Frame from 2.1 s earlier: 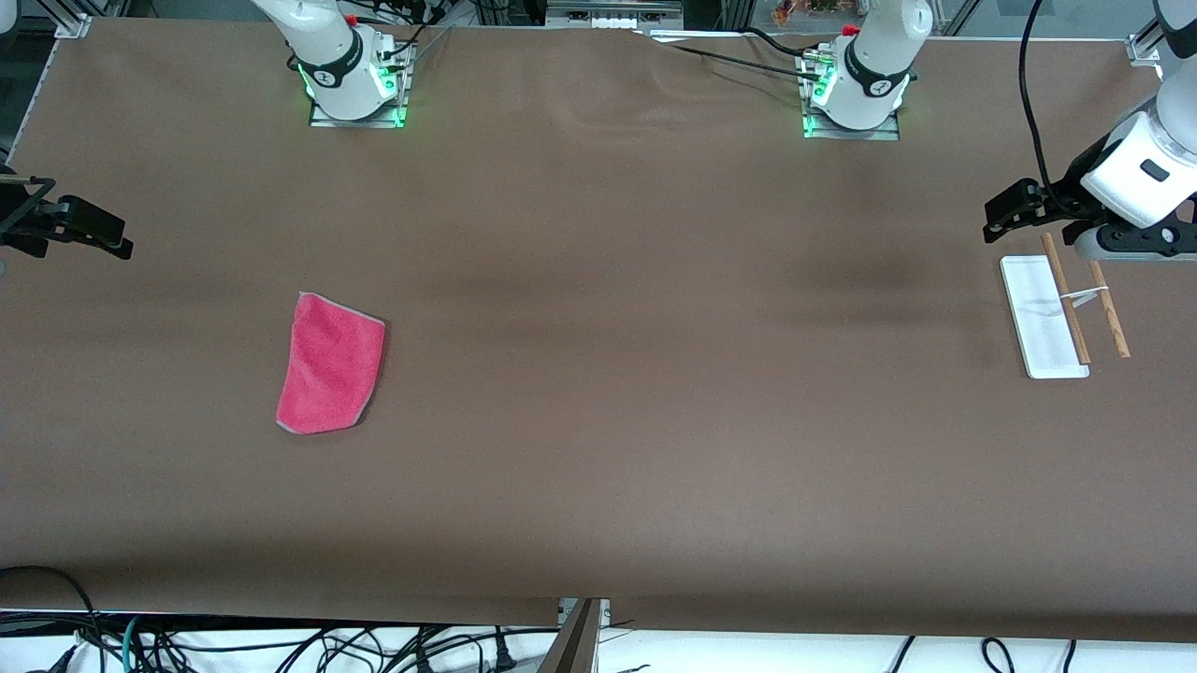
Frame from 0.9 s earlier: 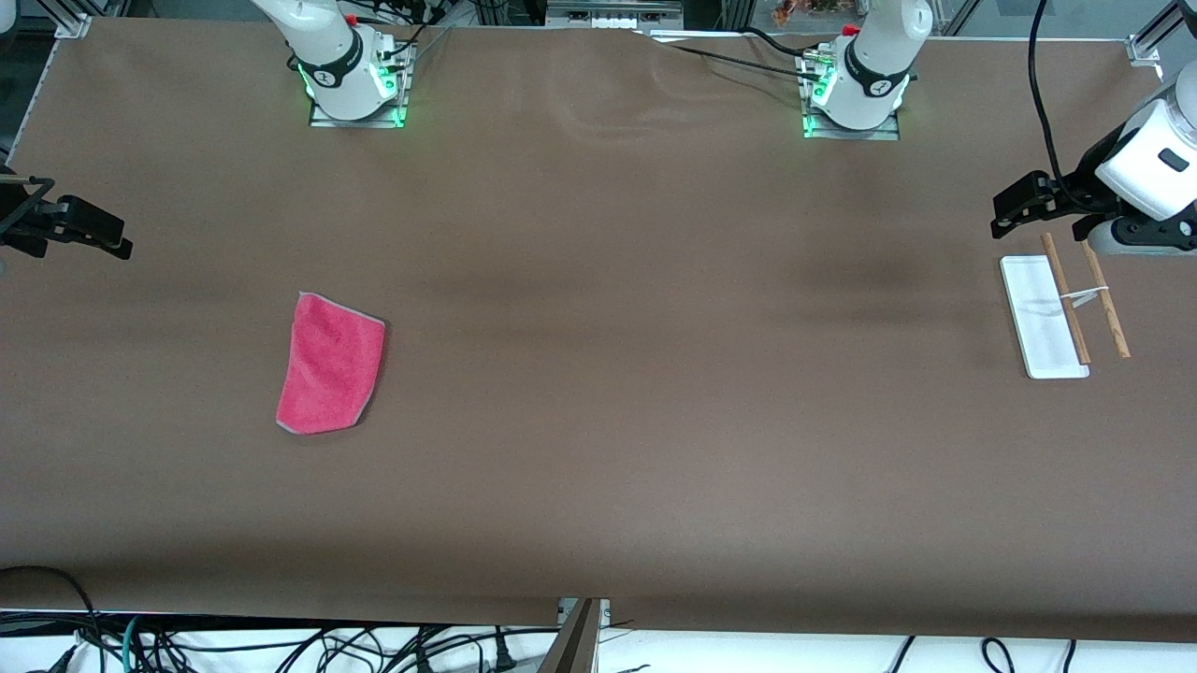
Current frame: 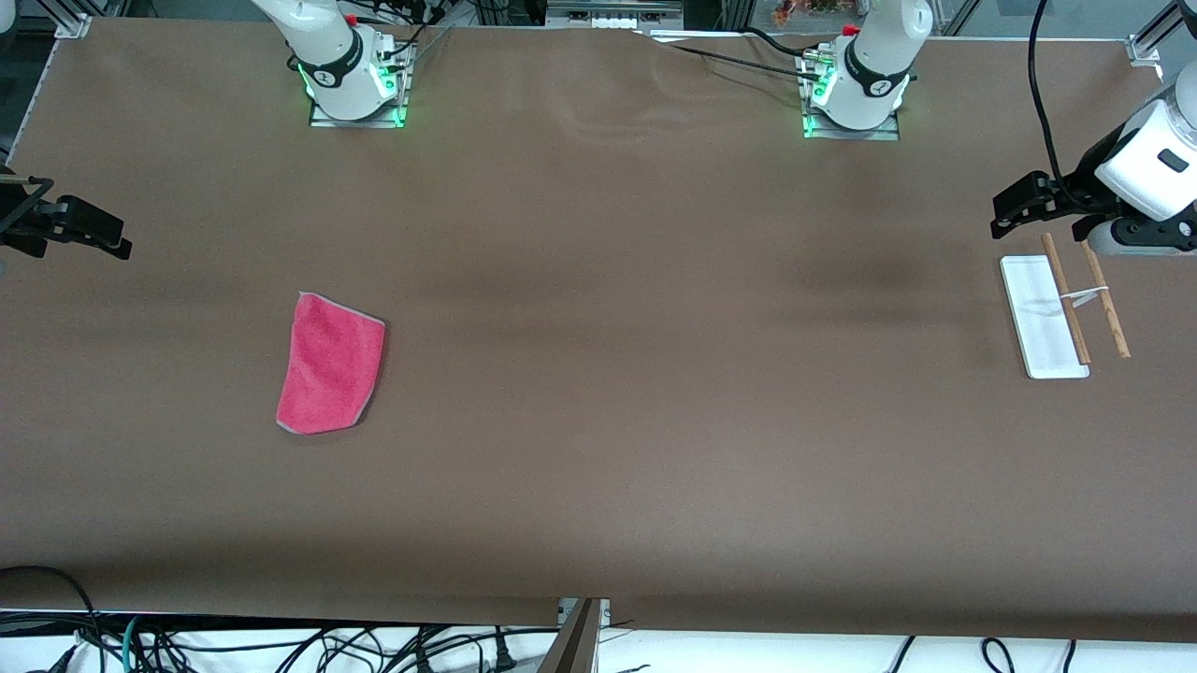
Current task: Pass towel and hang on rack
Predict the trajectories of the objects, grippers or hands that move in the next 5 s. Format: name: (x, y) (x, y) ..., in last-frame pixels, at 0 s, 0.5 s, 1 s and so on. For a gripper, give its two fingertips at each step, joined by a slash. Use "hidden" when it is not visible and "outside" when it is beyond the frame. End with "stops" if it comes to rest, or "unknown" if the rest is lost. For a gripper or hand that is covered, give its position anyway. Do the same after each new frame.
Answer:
robot's right gripper: (46, 250)/(124, 252) (46, 250)/(124, 252) (49, 255)/(126, 257) (80, 279)/(153, 280) (122, 329)/(188, 329) (195, 396)/(252, 394) (240, 431)/(293, 425) (260, 441)/(311, 432) (270, 436)/(318, 427) (267, 425)/(314, 416) (273, 419)/(311, 413)

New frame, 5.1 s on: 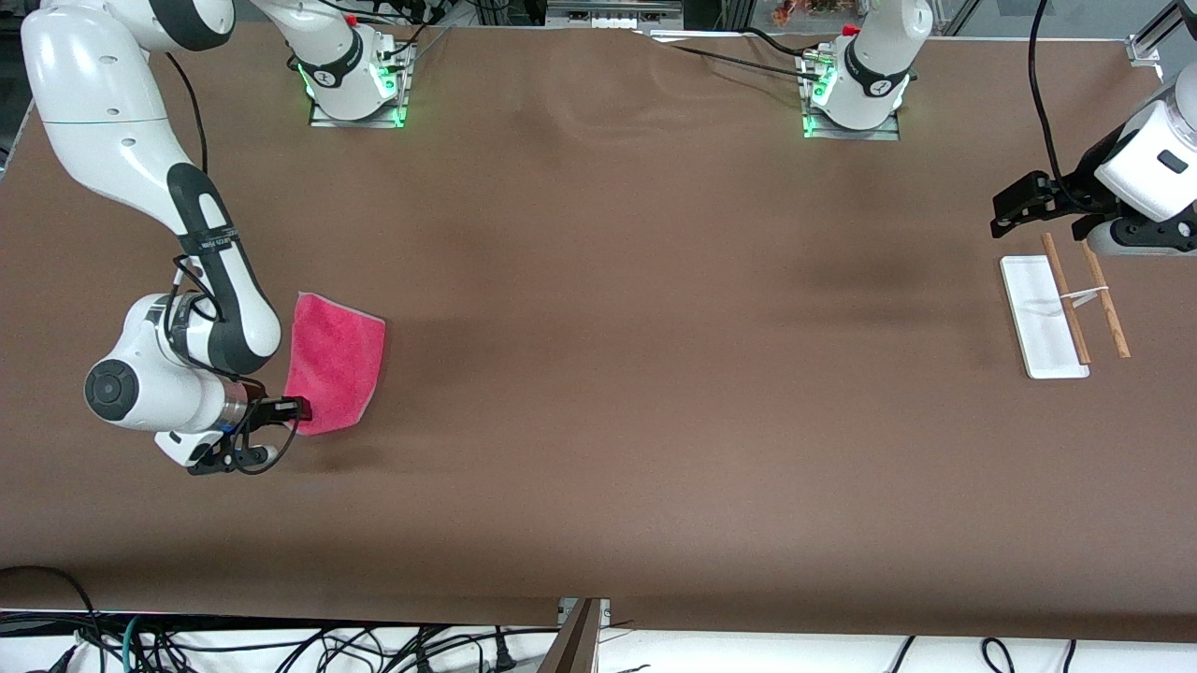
pink towel: (335, 363) (329, 373) (324, 383) (303, 427) (360, 422) (479, 390) (577, 346) (639, 310) (668, 284) stops
robot's left gripper: (997, 230)/(1072, 231) (997, 230)/(1072, 231) (997, 230)/(1072, 231) (994, 230)/(1069, 231) (981, 238)/(1053, 239) (955, 227)/(1020, 243) (894, 228)/(939, 264) (849, 237)/(869, 289) (805, 270)/(811, 325) (740, 273)/(748, 328) (716, 272)/(723, 327)
robot's right gripper: (279, 419)/(307, 414) (294, 417)/(295, 416) (275, 428)/(276, 428) (242, 424)/(243, 424) (314, 415)/(315, 414) (451, 374)/(452, 374) (576, 324)/(577, 323) (659, 275)/(660, 274) (695, 250)/(696, 249) stops

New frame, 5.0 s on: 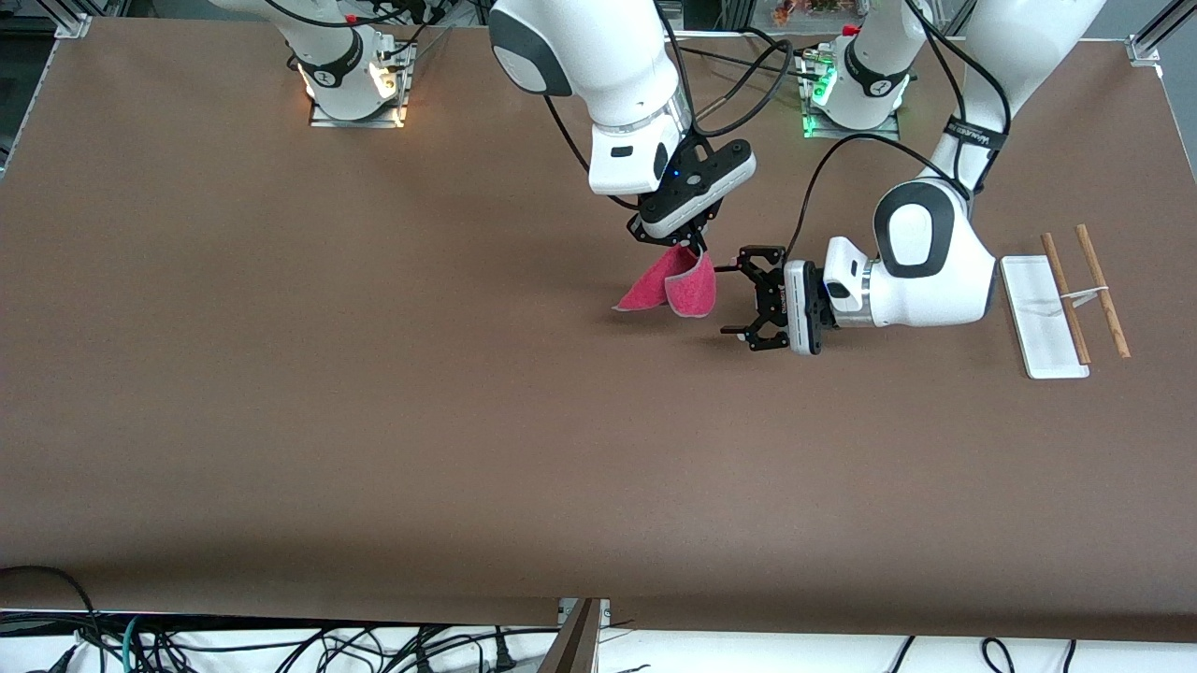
pink towel: (671, 284) (668, 287) (668, 287) (672, 288) (690, 311) (721, 333) (839, 318) (957, 302) (1055, 286) (1091, 276) (1085, 283)
robot's left gripper: (716, 272)/(723, 327) (707, 273)/(711, 319) (696, 295)/(697, 298) (697, 296)/(697, 298) (699, 297)/(699, 299) (727, 296)/(727, 297) (826, 283)/(827, 285) (996, 272)/(996, 274) (1119, 244)/(1120, 245) (1169, 233)/(1170, 235) (1168, 255)/(1169, 256)
robot's right gripper: (696, 251)/(698, 250) (696, 251)/(697, 250) (697, 252)/(698, 251) (695, 253)/(697, 252) (665, 271)/(710, 241) (594, 295)/(657, 258) (484, 315)/(555, 282) (342, 349)/(418, 326) (221, 377)/(299, 367) (120, 370)/(196, 372) (100, 307)/(173, 312)

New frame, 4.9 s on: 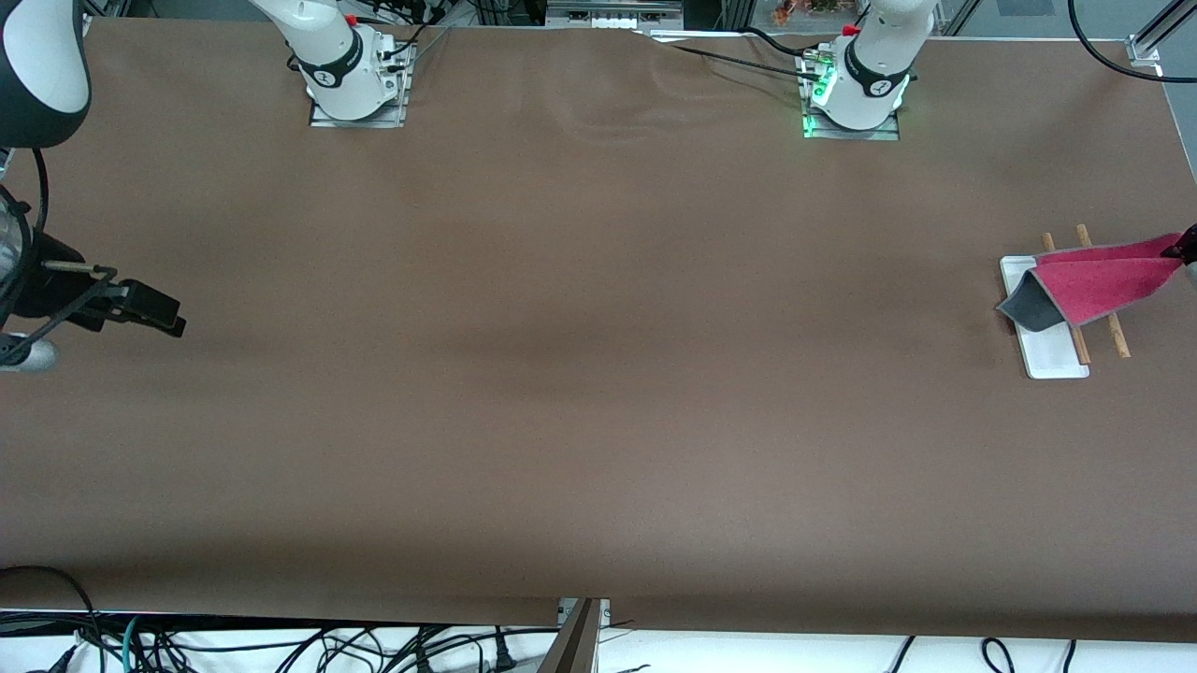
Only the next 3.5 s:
pink towel: (1089, 282) (1078, 284) (1067, 285) stops
robot's left gripper: (1172, 249)/(1173, 250) (1160, 266)/(1161, 267) (1151, 270)/(1155, 274) (1168, 256)/outside (1178, 263)/outside (1114, 268)/(1181, 300) (1017, 265)/(1093, 282) (996, 247)/(1069, 256)
robot's right gripper: (103, 323)/(177, 328) (87, 279)/(164, 282) (49, 241)/(133, 242) (61, 242)/(143, 238) (68, 246)/(150, 242) (66, 245)/(148, 241) stops

